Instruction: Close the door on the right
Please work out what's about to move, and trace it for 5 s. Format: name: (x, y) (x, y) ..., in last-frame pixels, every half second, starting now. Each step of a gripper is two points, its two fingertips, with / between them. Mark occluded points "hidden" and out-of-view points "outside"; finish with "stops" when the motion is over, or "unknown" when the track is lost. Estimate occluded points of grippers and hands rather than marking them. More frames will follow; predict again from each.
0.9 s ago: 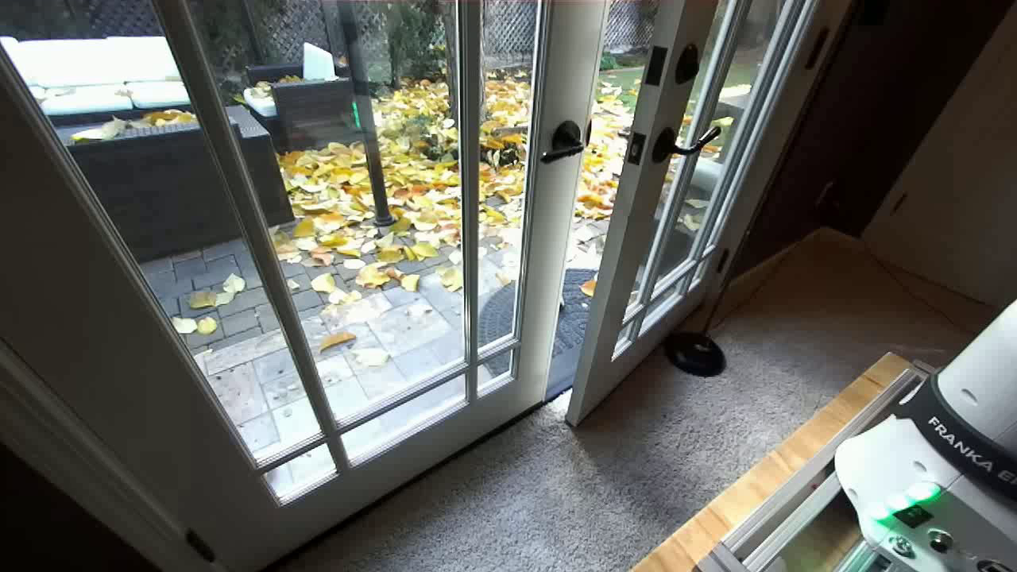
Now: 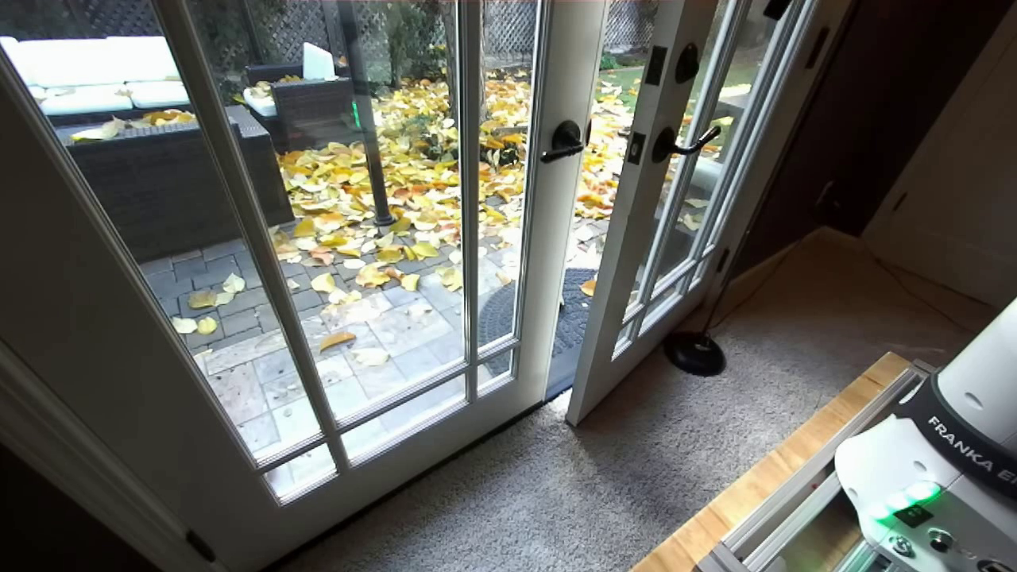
white glass-paned door: (693, 181) (692, 180) (691, 180) (686, 178) (679, 176) stops
black robot gripper: outside outside (682, 5)/(685, 13) (669, 2)/(674, 8) outside outside outside (629, 5)/(664, 10) (636, 13)/(671, 16) (646, 25)/(681, 25) (643, 25)/(677, 25)

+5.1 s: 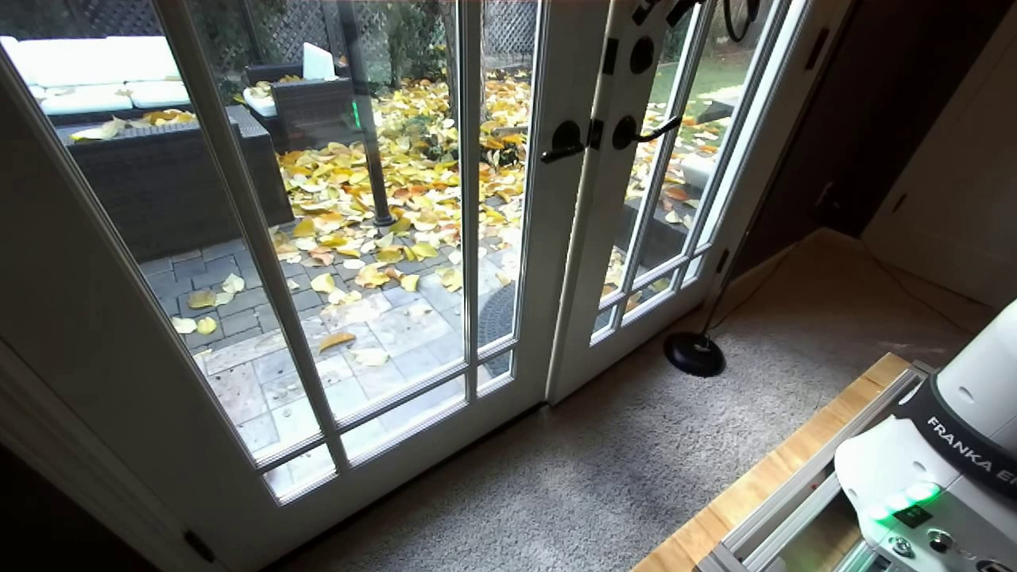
black robot gripper: (637, 21)/(671, 22) (636, 23)/(668, 25) (635, 23)/(666, 25) (634, 21)/(663, 24) (632, 21)/(660, 25) (632, 17)/(657, 22) (632, 8)/(648, 13) outside outside (634, 8)/(661, 8) (666, 7)/(699, 11)

